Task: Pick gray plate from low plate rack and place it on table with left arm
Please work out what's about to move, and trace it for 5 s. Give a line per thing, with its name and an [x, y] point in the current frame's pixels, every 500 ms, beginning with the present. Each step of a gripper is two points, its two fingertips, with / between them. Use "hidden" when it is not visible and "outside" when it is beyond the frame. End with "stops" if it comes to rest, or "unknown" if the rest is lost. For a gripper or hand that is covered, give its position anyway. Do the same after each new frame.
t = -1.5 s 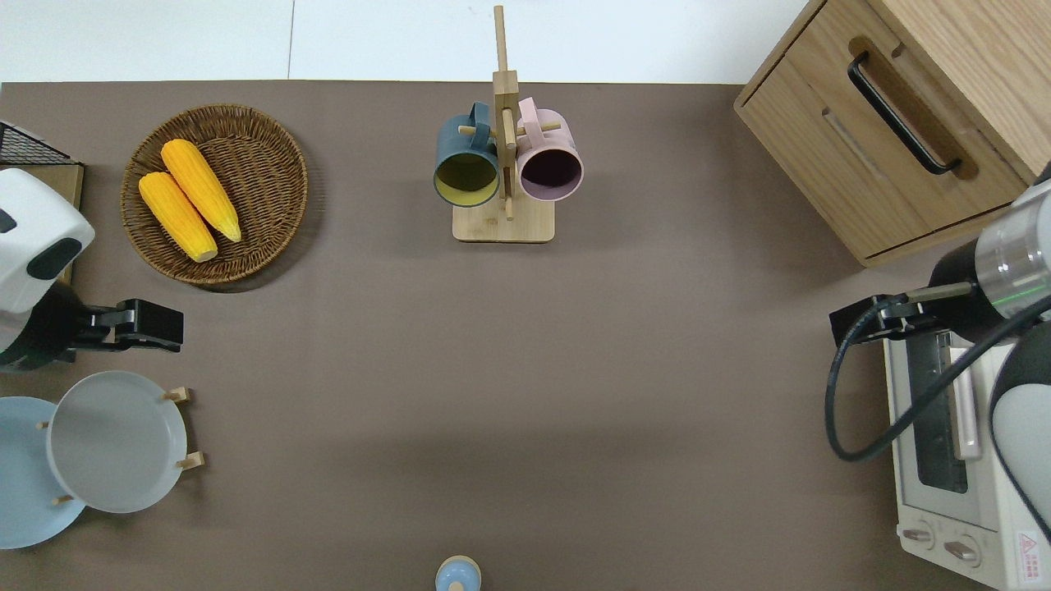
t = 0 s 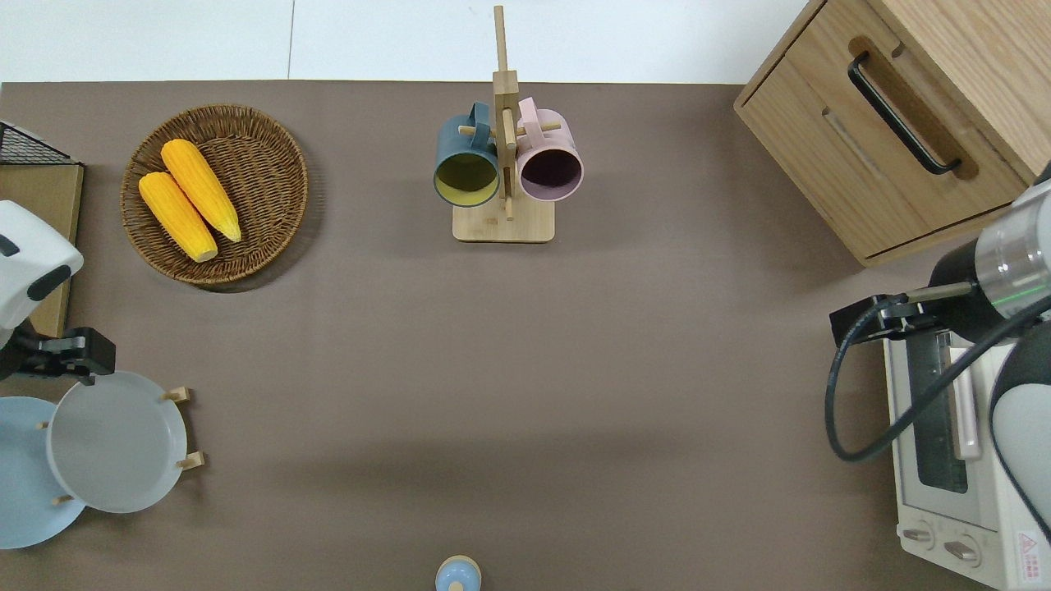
gray plate: [117, 442] [117, 442] [117, 442] [117, 442] [118, 442] [114, 444] [98, 448] [80, 447] [74, 439] [101, 430] [232, 407]
left gripper: [92, 381]/[102, 368] [75, 392]/[86, 381] [66, 417]/[76, 405] [79, 440]/[88, 429] [87, 441]/[94, 432] [87, 439]/[93, 432] [69, 440]/[76, 433] [42, 441]/[49, 434] [22, 444]/[23, 435] [49, 438]/[49, 429] [189, 410]/[189, 400]

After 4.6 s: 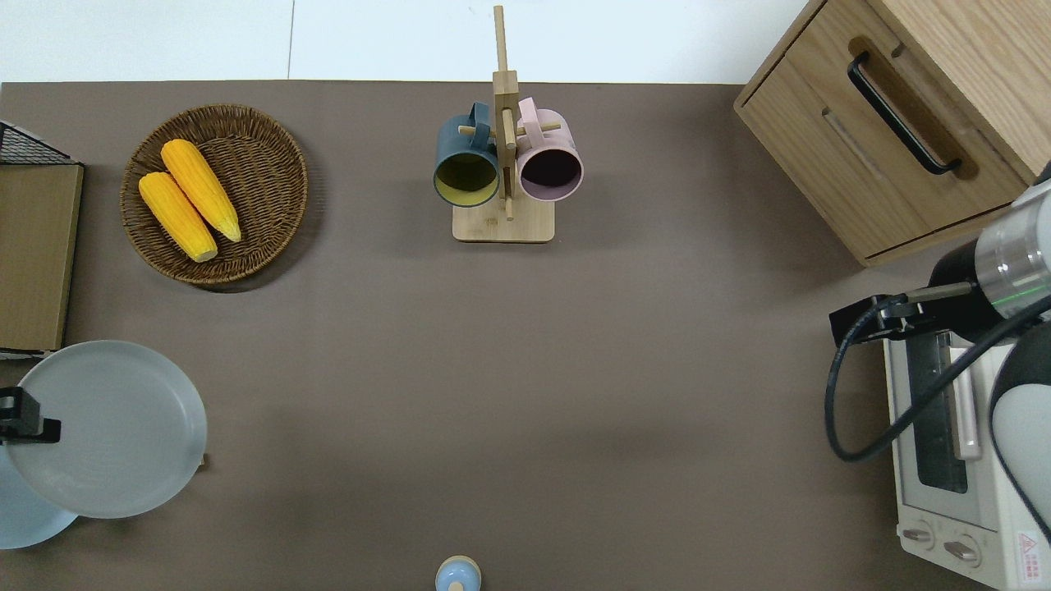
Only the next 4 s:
gray plate: [108, 428] [257, 404] [310, 401] [350, 410] [370, 408] [384, 404] [399, 399] stops
left gripper: [57, 437]/[57, 427] [214, 405]/[214, 396] [274, 402]/[274, 394] [315, 408]/[315, 399] [308, 401]/[308, 391] [289, 391]/[290, 379] [269, 381]/[271, 368] [204, 352]/[204, 340] [138, 323]/[138, 312]

